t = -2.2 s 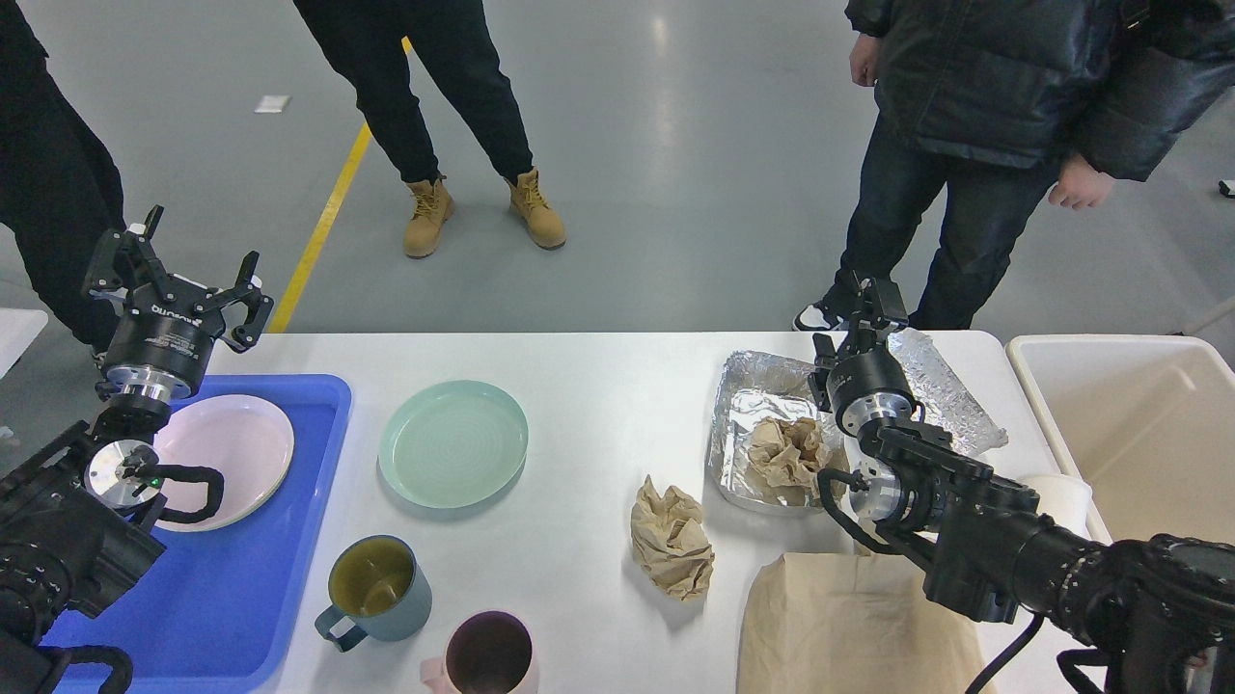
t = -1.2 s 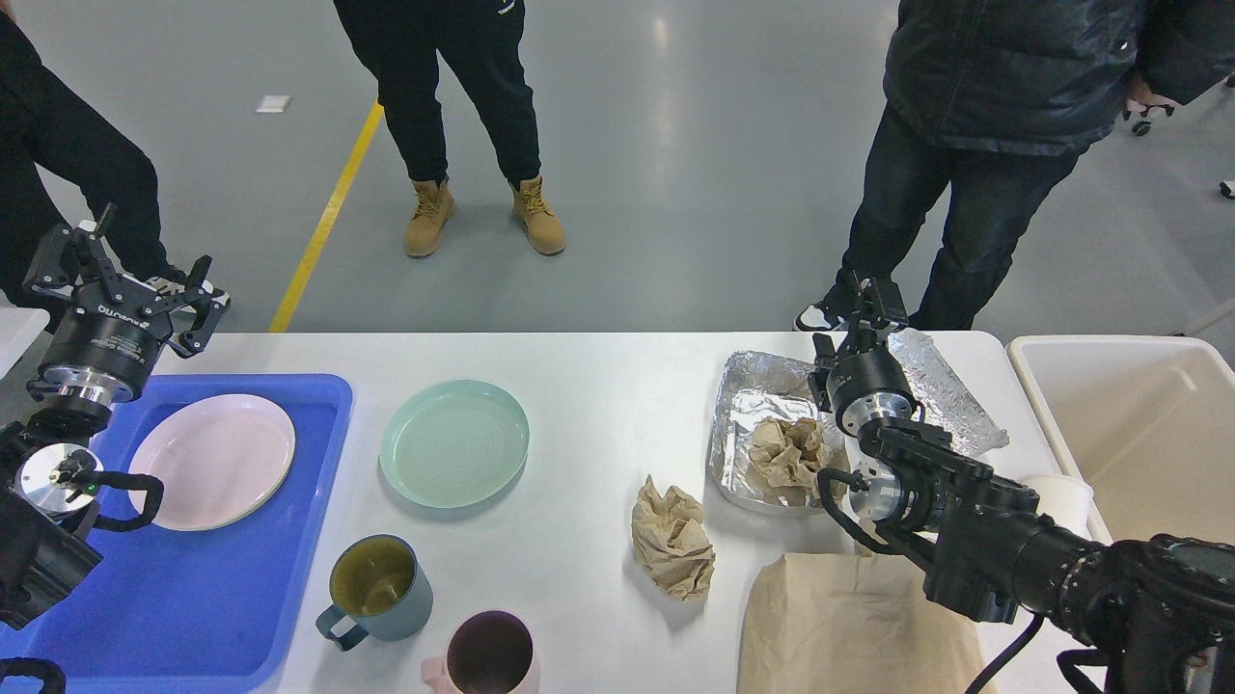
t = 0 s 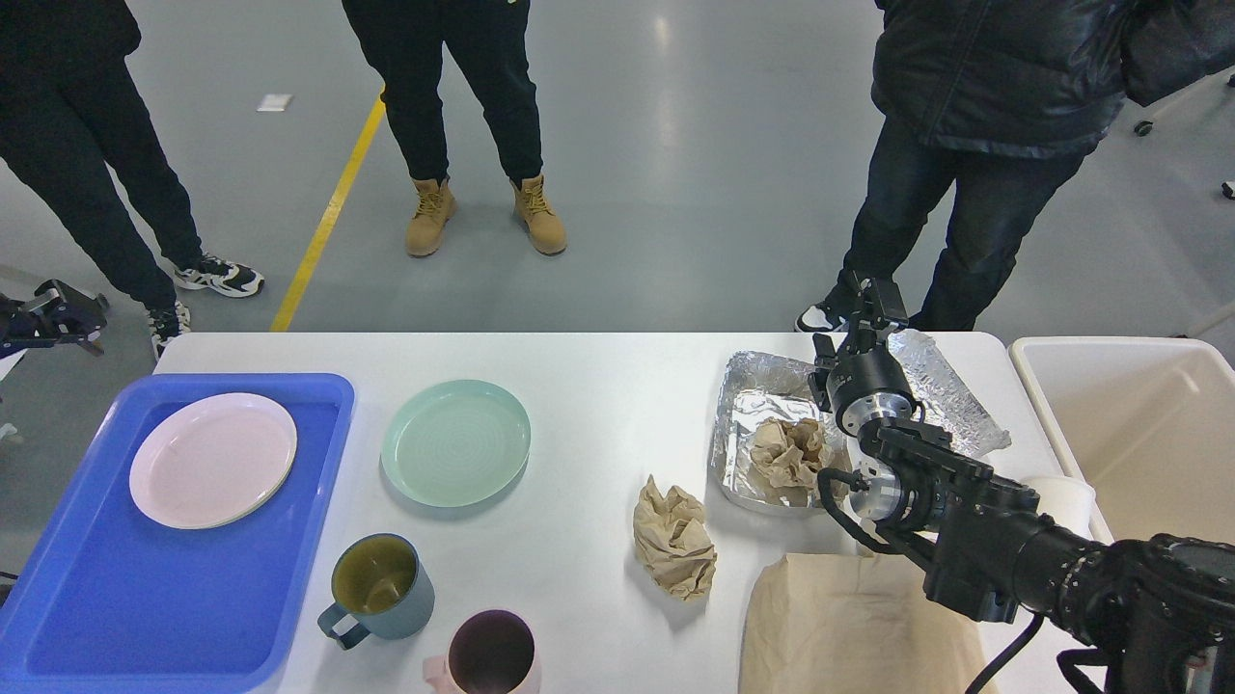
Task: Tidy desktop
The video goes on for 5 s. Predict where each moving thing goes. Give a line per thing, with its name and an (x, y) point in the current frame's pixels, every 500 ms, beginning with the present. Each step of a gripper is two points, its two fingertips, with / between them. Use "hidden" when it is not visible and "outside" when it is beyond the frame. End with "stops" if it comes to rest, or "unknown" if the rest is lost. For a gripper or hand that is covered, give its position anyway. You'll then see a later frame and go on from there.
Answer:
teal mug with yellow interior: (380, 588) (380, 588) (378, 590) (378, 590) (378, 590) (378, 590) (378, 590) (380, 592) (387, 599) (373, 558) (250, 475)
robot's left gripper: (83, 345)/outside (142, 378)/(32, 387) (305, 465)/(211, 470) (343, 552)/(253, 550) (355, 569)/(267, 565) (376, 594)/(298, 584) (358, 607)/(291, 597) (366, 579)/(302, 571) (362, 577)/(345, 575) (337, 589)/(337, 589) (256, 440)/(256, 440)

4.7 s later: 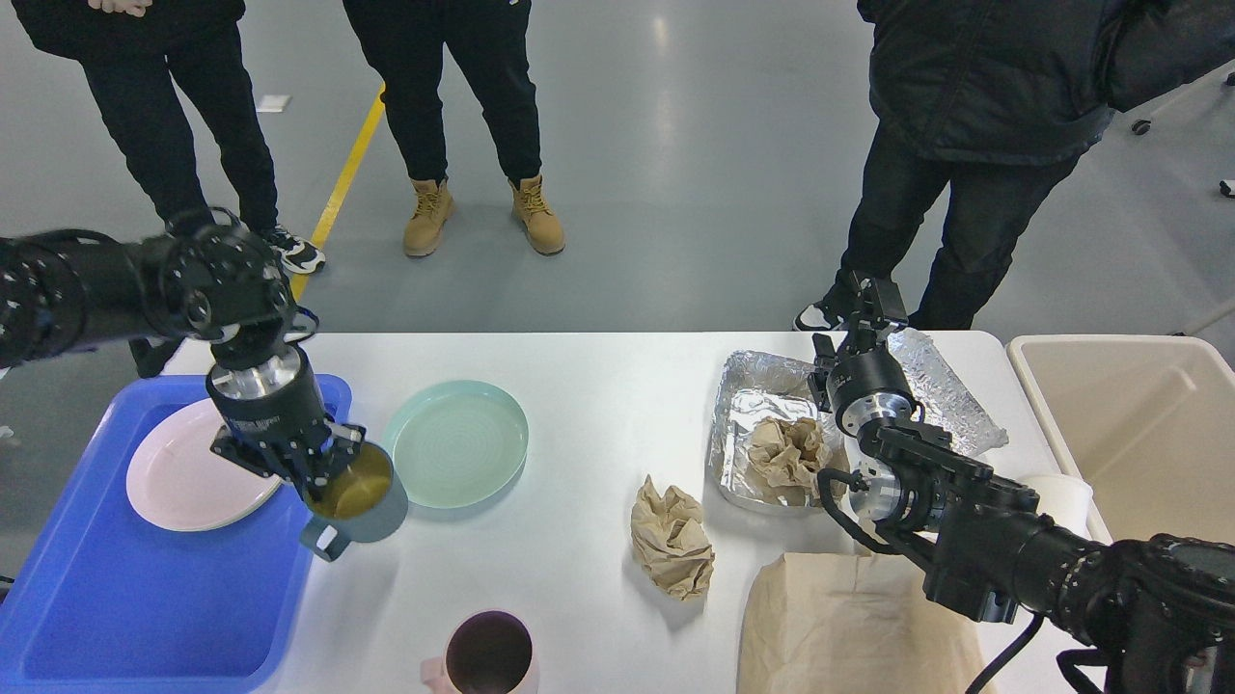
teal mug with yellow interior: (355, 494) (172, 461) (28, 539) (35, 573) (64, 598) (68, 597) stops
robot's left gripper: (313, 508)/(313, 508) (149, 451)/(149, 451) outside outside outside outside (31, 607)/outside (49, 591)/outside (23, 529)/outside (215, 454)/(107, 442) (302, 467)/(204, 441)

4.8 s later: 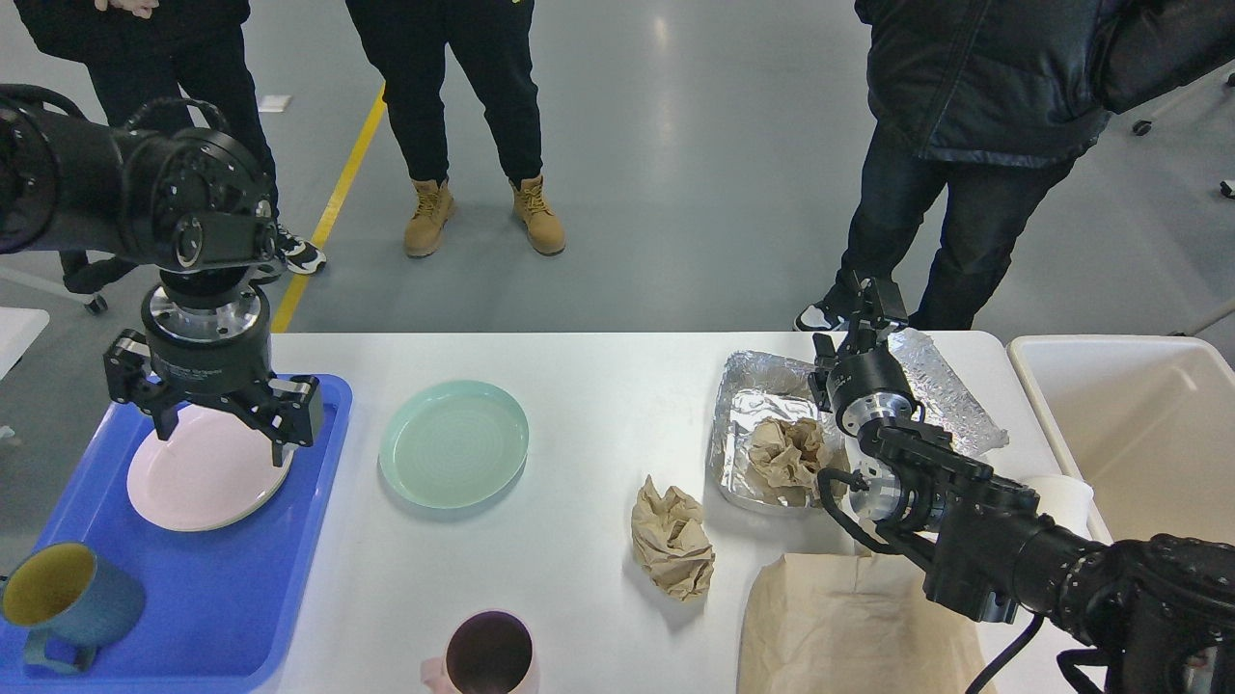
pink mug: (488, 659) (488, 659) (488, 659) (488, 659) (488, 659) (488, 659) (487, 658) (485, 596) (471, 451) (389, 401) (255, 503)
robot's left gripper: (257, 445)/(152, 421) (436, 526)/(352, 496) (481, 597)/(400, 564) (493, 615)/(415, 585) (495, 632)/(418, 604) (497, 645)/(435, 620) (465, 642)/(455, 637) (450, 620)/(450, 620) (431, 432)/(431, 432) (354, 397)/(354, 397) (191, 498)/(191, 498)

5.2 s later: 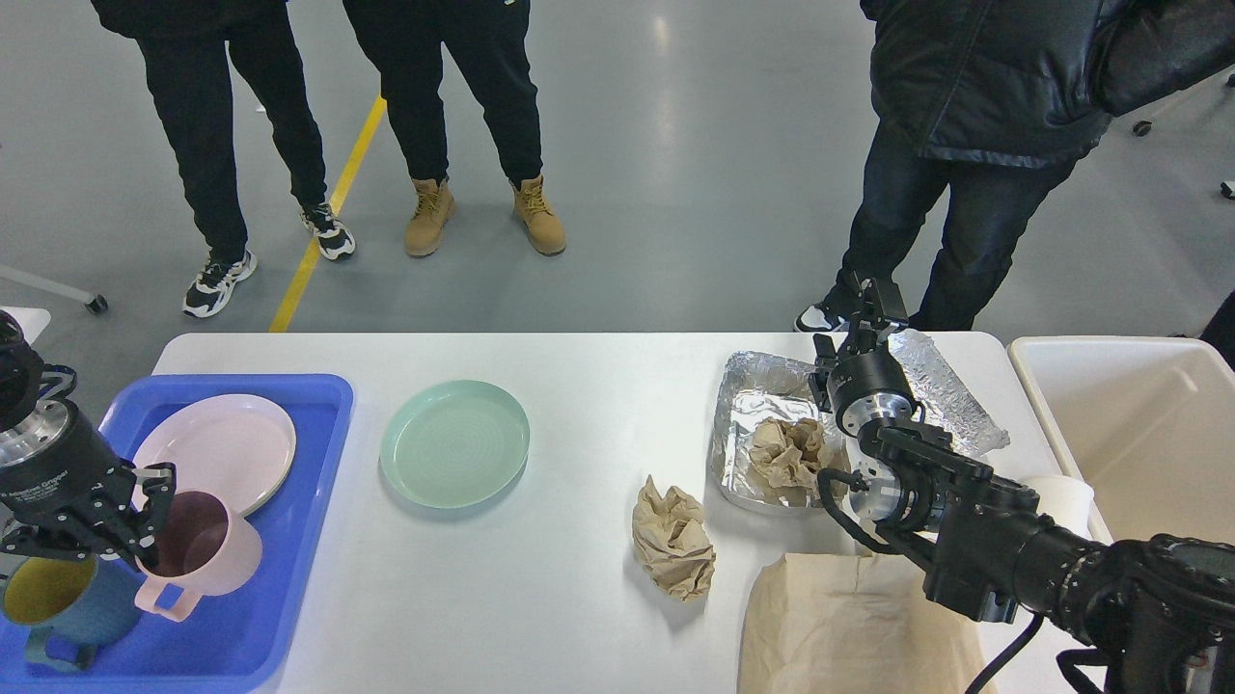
pink mug: (201, 549) (199, 573) (211, 592) stops
robot's left gripper: (151, 548)/(151, 548) (127, 589)/(126, 590) (163, 608)/(152, 613) (198, 587)/(106, 625) (139, 433)/(34, 457) (228, 307)/(126, 309) (371, 381)/(293, 392) (401, 444)/(330, 462) (419, 479)/(358, 499) (412, 489)/(369, 503) (408, 495)/(374, 506)

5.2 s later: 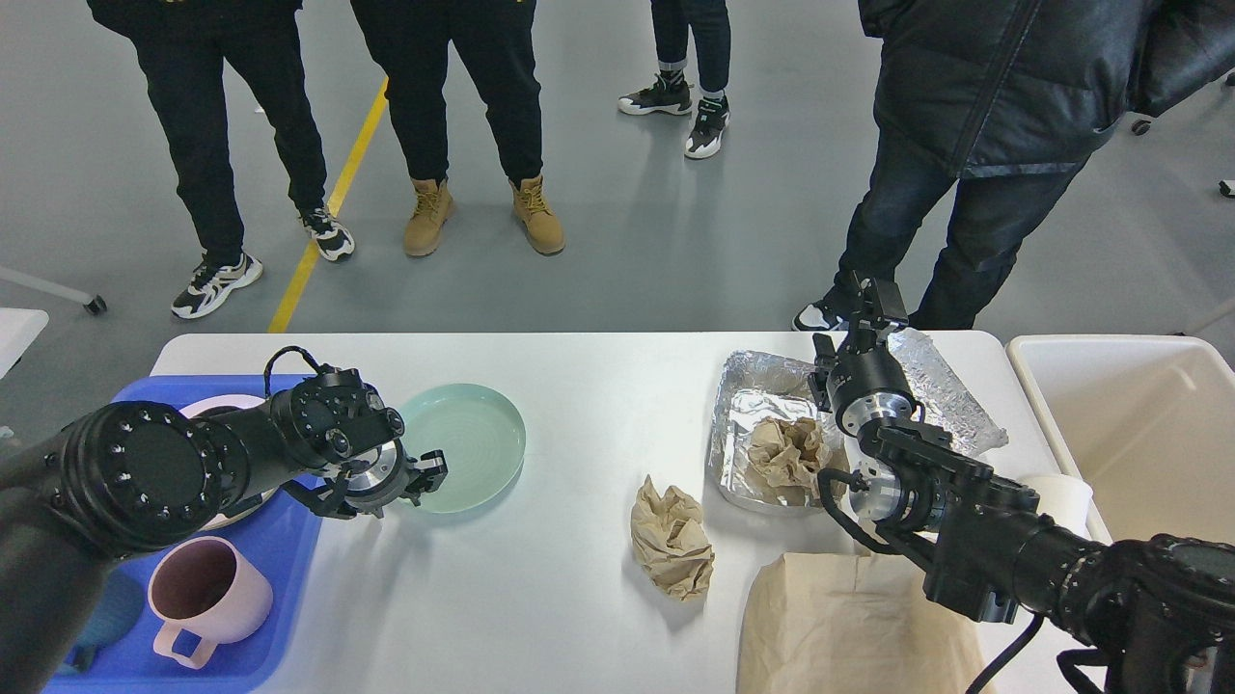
light green plate: (452, 447) (475, 502) (469, 475) (452, 386) (418, 288) (353, 251) (249, 366) (210, 416) (201, 440) (207, 443) (208, 454)
robot's left gripper: (405, 498)/(376, 507) (400, 522)/(390, 525) (381, 487)/(381, 487) (372, 399)/(372, 399) (327, 282)/(327, 282) (269, 252)/(269, 252) (144, 400)/(144, 400) (112, 460)/(112, 460) (111, 493)/(111, 493) (126, 478)/(111, 490) (142, 447)/(78, 500)

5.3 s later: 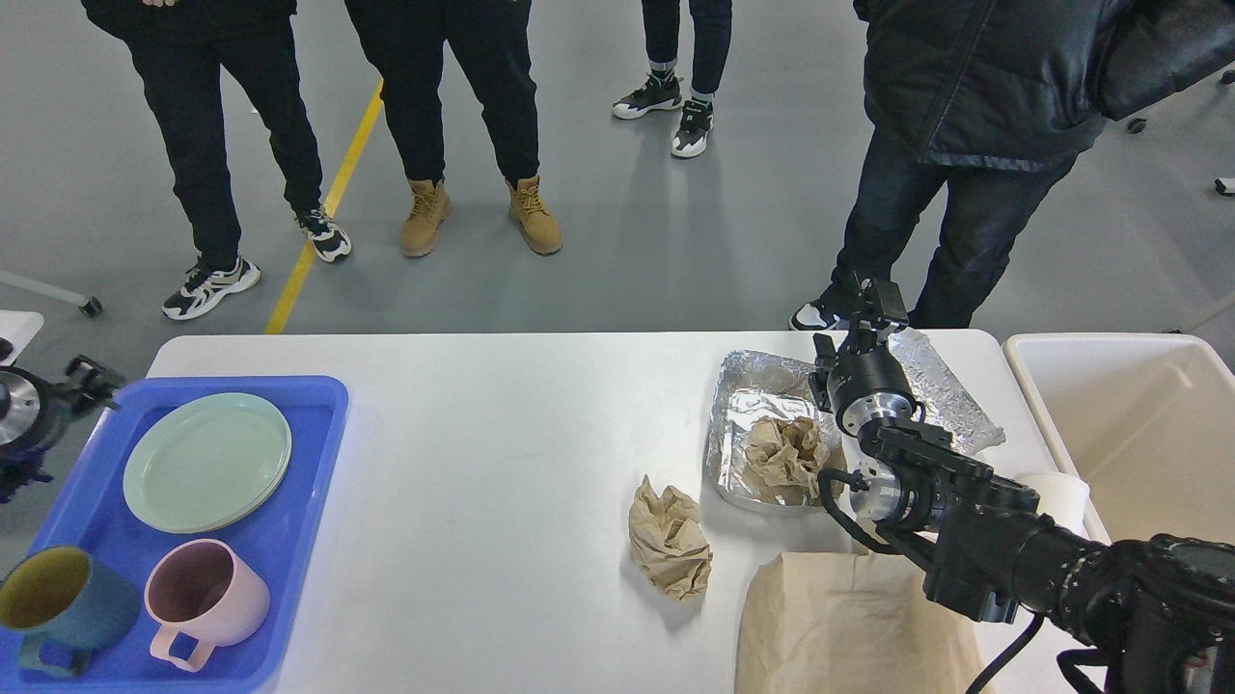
robot's left gripper: (132, 427)/(66, 488) (91, 322)/(60, 397) (171, 188)/(215, 263) (230, 135)/(307, 186) (228, 125)/(305, 178) (229, 124)/(307, 177) (258, 140)/(334, 193) (327, 221)/(395, 269) (337, 270)/(401, 315) (311, 277)/(384, 312) (308, 275)/(382, 310)

